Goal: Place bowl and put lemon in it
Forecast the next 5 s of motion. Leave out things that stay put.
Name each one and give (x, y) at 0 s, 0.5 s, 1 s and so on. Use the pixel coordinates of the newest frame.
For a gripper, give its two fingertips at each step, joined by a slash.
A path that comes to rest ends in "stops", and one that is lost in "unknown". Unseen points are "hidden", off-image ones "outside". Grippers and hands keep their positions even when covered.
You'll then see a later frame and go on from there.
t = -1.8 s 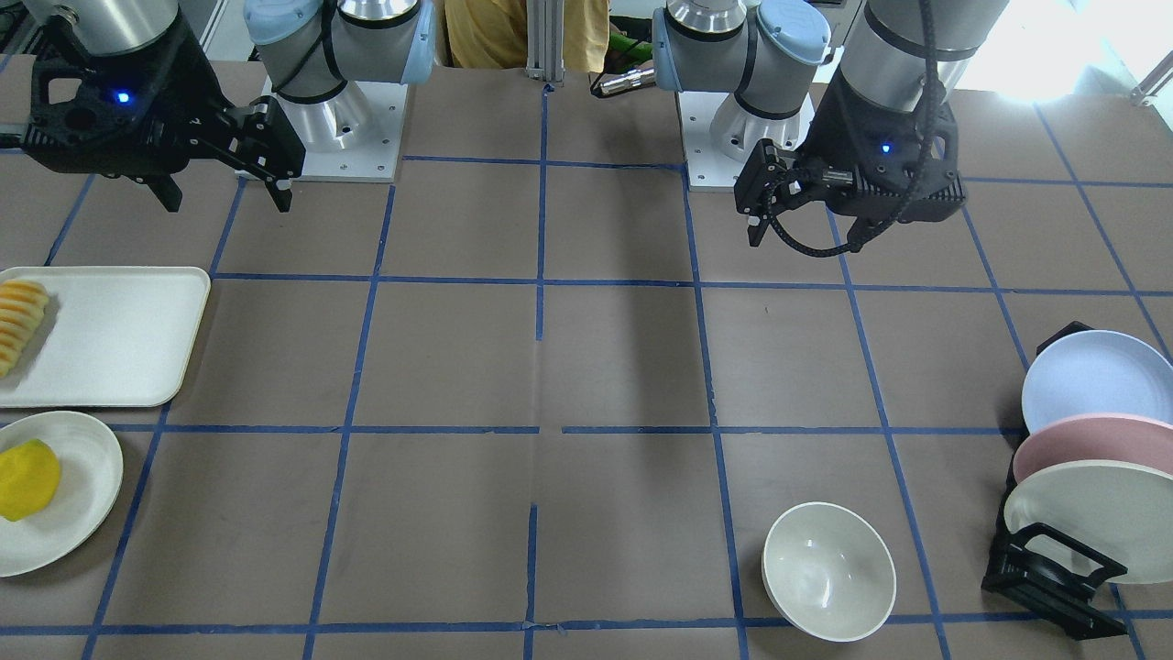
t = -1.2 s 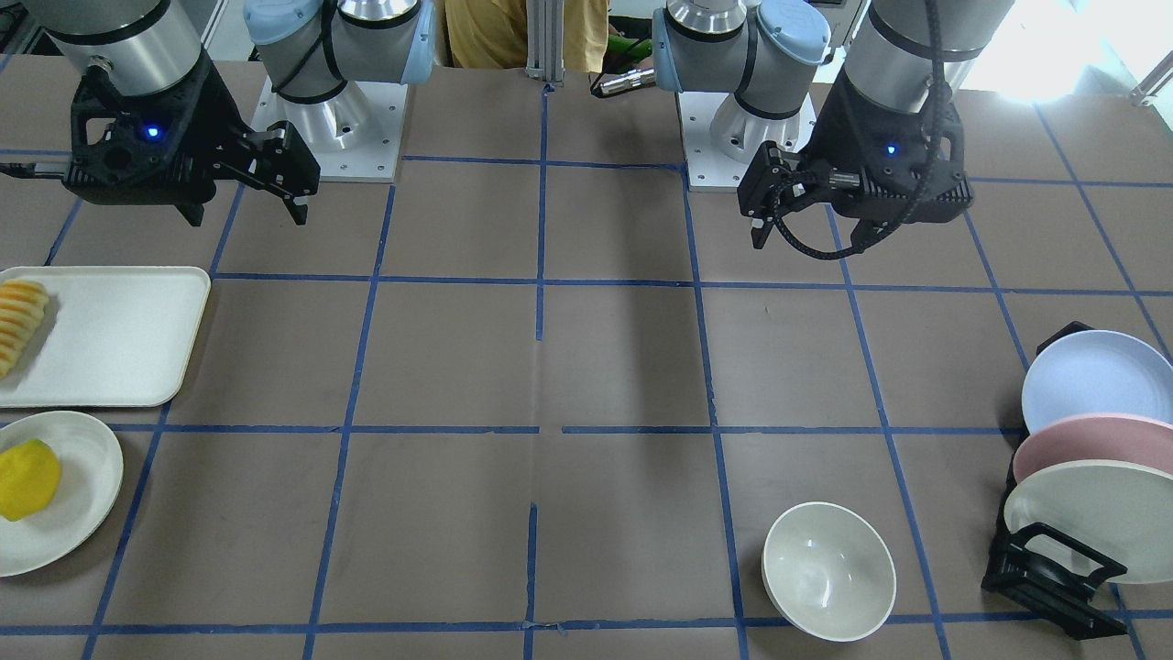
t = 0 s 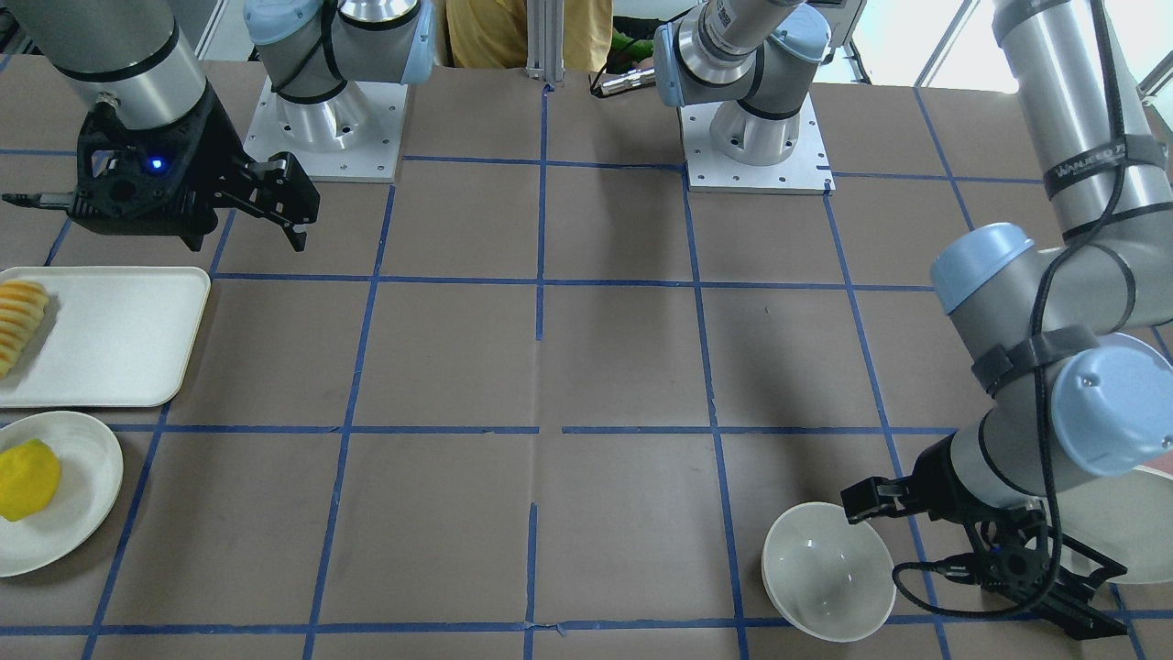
white bowl: (828, 570) (828, 570) (821, 565) (813, 560) (769, 538) (676, 494) (583, 450) (529, 424) stops
yellow lemon: (26, 478) (26, 478) (26, 478) (26, 478) (26, 478) (26, 478) (26, 478) (37, 469) (67, 444) (122, 420) (282, 402)
robot's left gripper: (923, 518)/(850, 521) (902, 569)/(837, 570) (867, 570)/(856, 570) (858, 560)/(858, 560) (744, 523)/(744, 523) (598, 464)/(598, 464) (582, 434)/(582, 434) (585, 429)/(585, 429) (603, 424)/(579, 425) (686, 358)/(615, 360) (792, 291)/(711, 282)
robot's right gripper: (301, 250)/(207, 250) (294, 277)/(204, 276) (223, 286)/(129, 281) (130, 331)/(41, 331) (61, 378)/outside (55, 450)/outside (61, 475)/outside (60, 484)/(2, 484) (49, 469)/outside (158, 425)/(106, 417) (375, 386)/(323, 380)

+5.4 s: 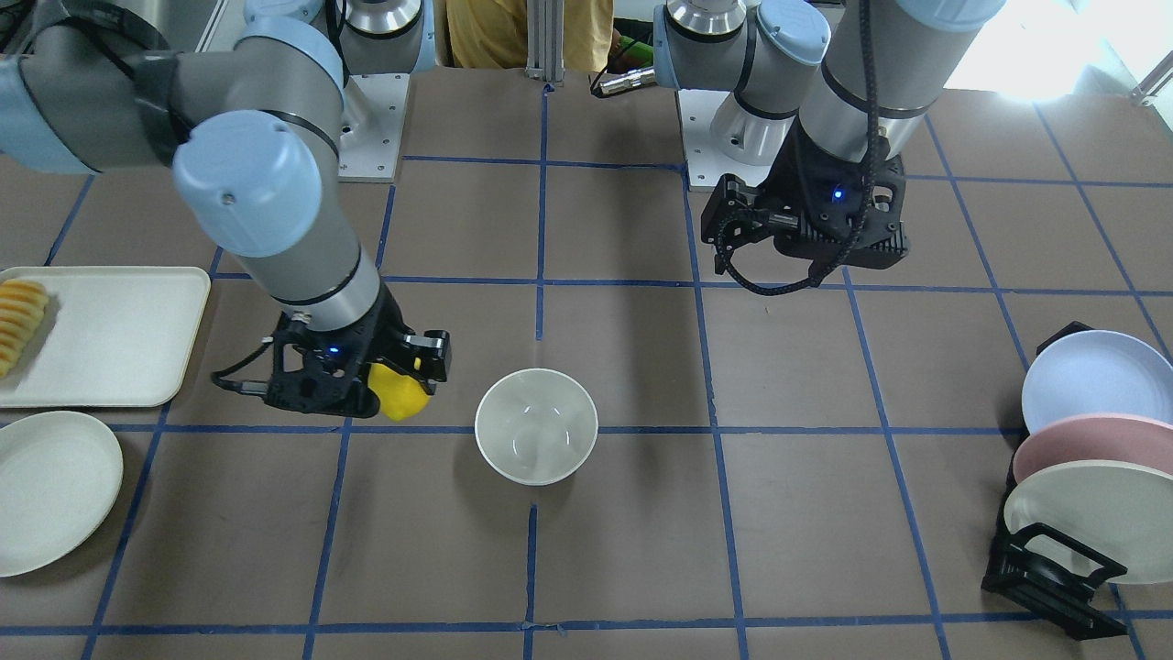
yellow lemon: (398, 389) (454, 409) (510, 429) (537, 438) stops
robot's left gripper: (818, 274)/(729, 263) (849, 268)/(759, 260) (859, 261)/(769, 253) (856, 260)/(766, 252) stops
robot's right gripper: (474, 394)/(423, 391) (549, 415)/(501, 416) (557, 424)/(512, 425) (561, 434)/(517, 435) (567, 427)/(497, 428) (488, 406)/(412, 399) (346, 333)/(265, 319) (315, 259)/(231, 244) (295, 245)/(207, 228) (304, 223)/(216, 210) (305, 220)/(218, 207)

